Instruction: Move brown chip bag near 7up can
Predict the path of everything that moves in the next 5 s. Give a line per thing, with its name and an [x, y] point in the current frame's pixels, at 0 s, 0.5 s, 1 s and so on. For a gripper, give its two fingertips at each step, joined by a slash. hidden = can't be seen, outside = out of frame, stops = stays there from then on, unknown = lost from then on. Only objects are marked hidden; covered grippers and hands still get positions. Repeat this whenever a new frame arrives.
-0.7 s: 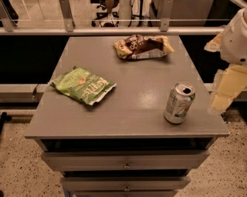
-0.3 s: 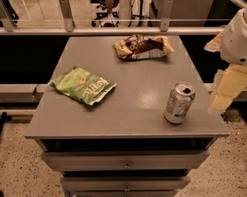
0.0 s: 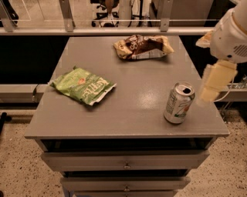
silver 7up can: [179, 103] [176, 100] [168, 93] [159, 85] [151, 83] [150, 83] [149, 82] [154, 84] [158, 85] [157, 84] [152, 83]
robot gripper: [201, 103]/[197, 43] [178, 85]/[179, 37] [163, 69]/[170, 30] [156, 56]/[166, 24] [154, 49]/[167, 17] [154, 51]/[167, 17] [154, 53]/[167, 16] [152, 50]/[168, 13] [150, 48]/[168, 13] [149, 48]/[168, 16] [150, 51]/[167, 22]

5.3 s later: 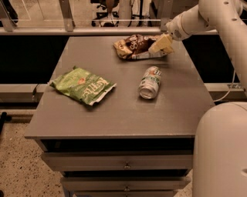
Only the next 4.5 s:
brown chip bag: [144, 47] [143, 45] [147, 43] [153, 43] [154, 50] [152, 60] [153, 67] [153, 71] stops
silver 7up can: [150, 83] [150, 83] [152, 83] [156, 84] [160, 85] [160, 88] [164, 92] [165, 96] stops
robot gripper: [151, 51]/[166, 25] [154, 45]/[162, 34] [159, 40]/[163, 35] [164, 36]/[167, 31] [166, 41]/[169, 36] [165, 53]/[168, 48] [166, 62]/[169, 57] [162, 71]/[174, 58] [160, 77]/[190, 48] [203, 65]/[232, 32]

